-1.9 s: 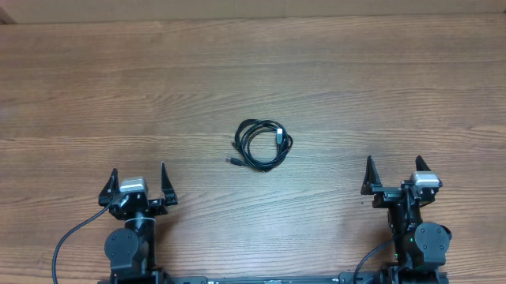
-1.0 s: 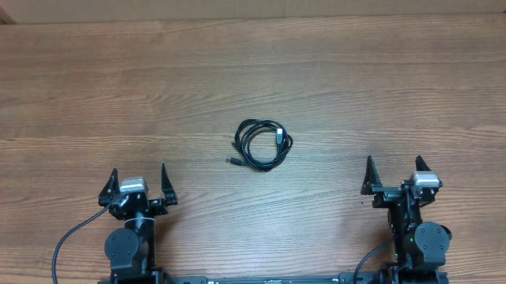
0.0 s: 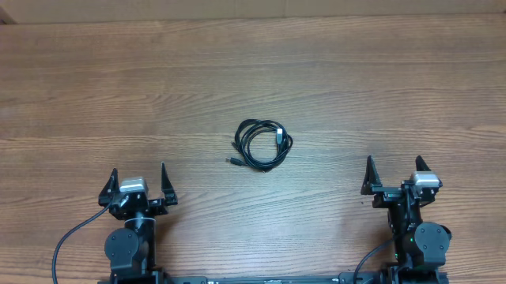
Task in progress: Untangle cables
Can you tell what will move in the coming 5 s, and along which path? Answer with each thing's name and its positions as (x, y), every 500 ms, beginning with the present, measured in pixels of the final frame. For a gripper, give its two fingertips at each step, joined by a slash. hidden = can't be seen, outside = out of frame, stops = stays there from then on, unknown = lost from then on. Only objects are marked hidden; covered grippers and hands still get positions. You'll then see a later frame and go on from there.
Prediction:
robot's left gripper: (117, 170)/(161, 165) (117, 170)/(161, 165) (117, 170)/(161, 165) (114, 161)/(161, 157) (88, 144)/(146, 144) (130, 124)/(179, 137) (163, 138)/(204, 164) (150, 139)/(191, 150) (174, 129)/(203, 124) (186, 125)/(211, 125) (182, 117)/(209, 128)
robot's right gripper: (371, 158)/(415, 158) (371, 158)/(415, 158) (371, 158)/(415, 158) (373, 153)/(421, 148) (385, 157)/(438, 147) (373, 186)/(418, 171) (357, 203)/(395, 173) (375, 180)/(420, 161) (352, 125)/(386, 132) (293, 140)/(324, 148) (274, 136)/(304, 156)

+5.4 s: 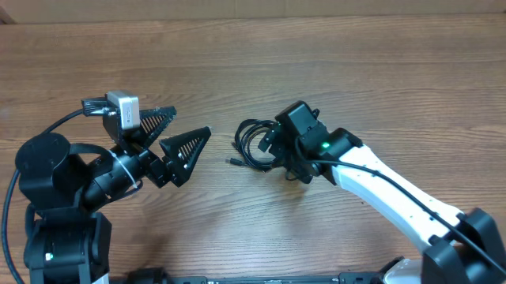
black cable bundle: (262, 145) (262, 145) (262, 145) (262, 145) (258, 145) (249, 143) (242, 137) (239, 116) (233, 117) (229, 132) (231, 135)
robot's left gripper: (175, 110)/(207, 130) (173, 107)/(207, 132) (180, 111)/(211, 139) (182, 111)/(213, 145) (183, 111)/(213, 145) (180, 113)/(211, 143) (162, 125)/(200, 138) (160, 140)/(199, 147) (166, 140)/(202, 142) (186, 133)/(220, 139) (188, 133)/(218, 138)
robot's right gripper: (263, 145)/(292, 167) (260, 153)/(285, 176) (263, 152)/(283, 171) (268, 148)/(283, 162) (278, 159)/(278, 160) (269, 149)/(269, 149) (264, 135)/(264, 135) (265, 115)/(266, 115) (257, 115)/(257, 115) (252, 123)/(252, 123) (261, 128)/(261, 128)

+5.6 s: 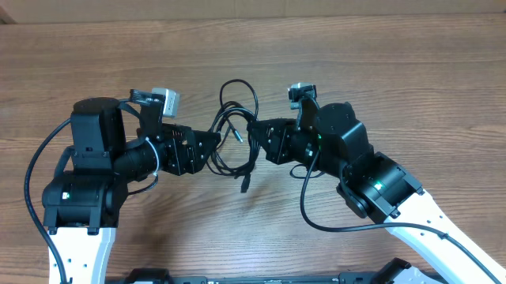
black cable bundle: (234, 138) (222, 147) (216, 153) (215, 156) (213, 153) (215, 151) (214, 155) (214, 155) (215, 155) (208, 149) (215, 137)
robot's left gripper: (192, 131)/(218, 136) (202, 131)/(208, 132) (205, 133)/(205, 133) (205, 131)/(205, 131) (202, 120)/(202, 120) (201, 118)/(201, 118) (202, 122)/(202, 122) (202, 121)/(202, 121) (200, 122)/(200, 122) (184, 126)/(184, 126) (183, 123)/(183, 123)
robot's right gripper: (251, 127)/(251, 127) (235, 139)/(235, 139) (234, 140)/(237, 139) (242, 151)/(252, 148) (245, 165)/(267, 161) (244, 155)/(262, 169) (229, 138)/(241, 158) (222, 159)/(224, 161) (223, 152)/(223, 152) (214, 143)/(214, 143) (219, 133)/(219, 133)

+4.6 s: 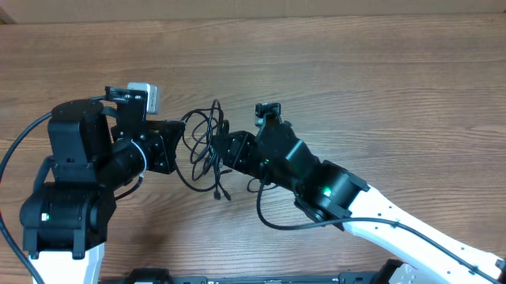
black cable bundle: (206, 148) (217, 134) (227, 123) (240, 123) (244, 125) (248, 128) (248, 120) (241, 119) (235, 121) (231, 128) (231, 146)
robot's left gripper: (182, 126)/(182, 126) (184, 123)/(184, 123) (185, 126)/(185, 126) (192, 138)/(192, 138) (193, 141)/(193, 141) (193, 142)/(193, 143) (187, 142)/(200, 143) (180, 139)/(203, 137) (197, 142)/(214, 141) (205, 140)/(205, 140) (204, 141)/(204, 141)
robot's right gripper: (215, 142)/(215, 142) (221, 131)/(221, 131) (229, 113)/(229, 113) (257, 85)/(257, 85) (292, 67)/(293, 67) (290, 89)/(290, 89) (260, 96)/(260, 96) (241, 108)/(241, 108) (233, 108)/(233, 108) (227, 122)/(227, 122) (252, 139)/(252, 139)

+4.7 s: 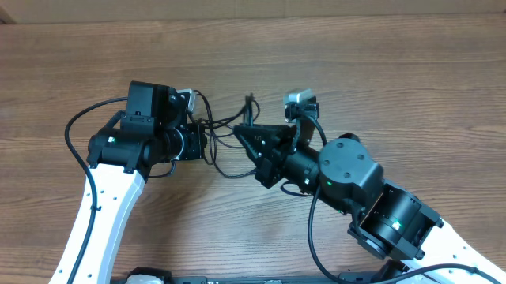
black cable bundle: (229, 132) (233, 159) (232, 177) (230, 179) (229, 179) (233, 179) (234, 180) (226, 176) (227, 183) (230, 193) (231, 194)
robot's left gripper: (205, 140)/(205, 140) (201, 144)/(201, 144) (182, 145)/(182, 146) (182, 140)/(182, 140) (185, 141)/(185, 142) (197, 147)/(197, 147) (195, 145)/(195, 146) (170, 139)/(170, 139) (198, 165)/(202, 170) (189, 155)/(198, 164) (159, 162)/(170, 163)
robot's right gripper: (241, 129)/(241, 129) (249, 153)/(271, 147) (246, 157)/(286, 145) (262, 142)/(307, 133) (219, 179)/(243, 145) (204, 182)/(219, 154) (220, 153)/(246, 136) (266, 114)/(300, 121) (239, 137)/(267, 122) (241, 164)/(268, 143) (241, 162)/(268, 142)

